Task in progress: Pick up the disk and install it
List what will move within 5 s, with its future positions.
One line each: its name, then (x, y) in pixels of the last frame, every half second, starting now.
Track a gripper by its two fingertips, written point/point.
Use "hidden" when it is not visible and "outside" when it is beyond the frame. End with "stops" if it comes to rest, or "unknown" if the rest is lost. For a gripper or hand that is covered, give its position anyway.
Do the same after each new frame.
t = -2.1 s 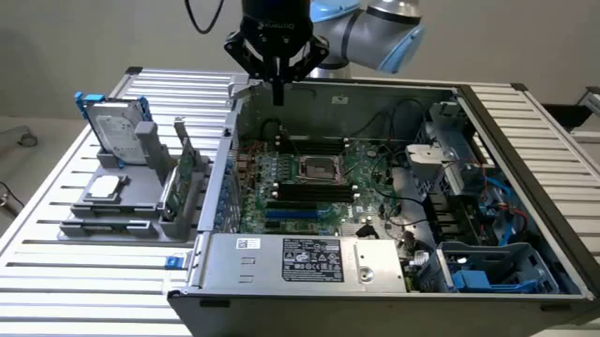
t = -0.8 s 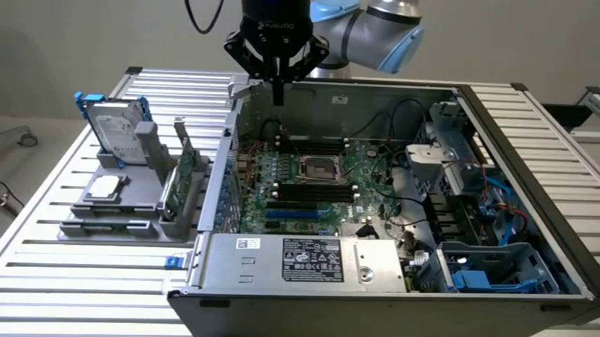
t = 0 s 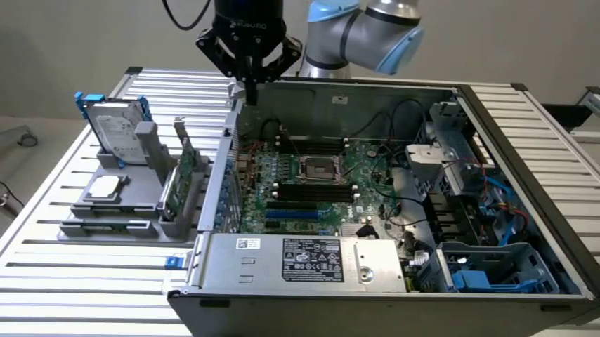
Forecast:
gripper: (251, 102)/(250, 102) (234, 103)/(234, 103) (218, 107)/(218, 107) (203, 109)/(203, 109) (190, 109)/(189, 109) (178, 106)/(178, 106) (165, 103)/(165, 103) (154, 98)/(154, 98) (146, 93)/(146, 93) (134, 90)/(133, 90) (120, 90)/(120, 90)

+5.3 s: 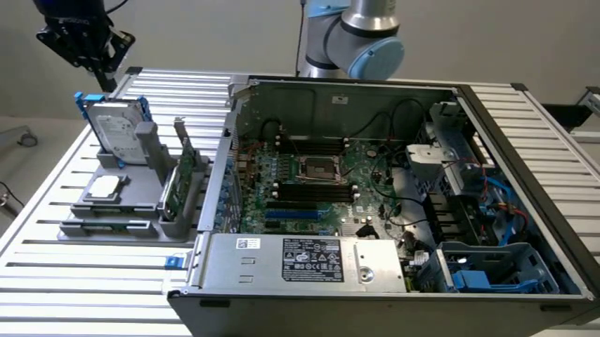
gripper: (112, 89)/(112, 89) (102, 88)/(102, 88) (98, 85)/(97, 85) (95, 84)/(94, 84) stops

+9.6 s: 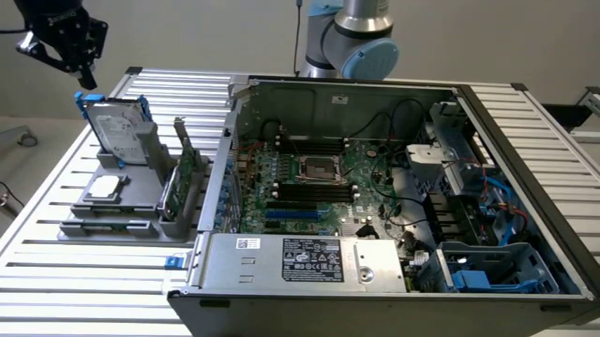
gripper: (90, 87)/(90, 87) (90, 88)/(90, 88) (90, 88)/(90, 88) (91, 88)/(91, 88) (91, 88)/(91, 88) (92, 87)/(90, 89) (95, 84)/(87, 92) (97, 86)/(87, 97) (97, 88)/(88, 100) (100, 90)/(89, 104) (102, 95)/(91, 109)

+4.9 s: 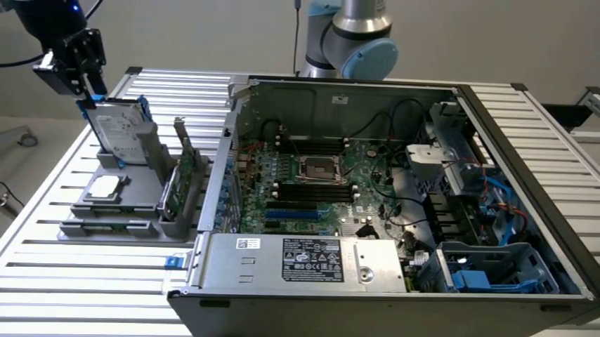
gripper: (101, 94)/(91, 108) (102, 98)/(92, 112) (102, 102)/(92, 116) (104, 106)/(94, 120) (106, 109)/(97, 123) stops

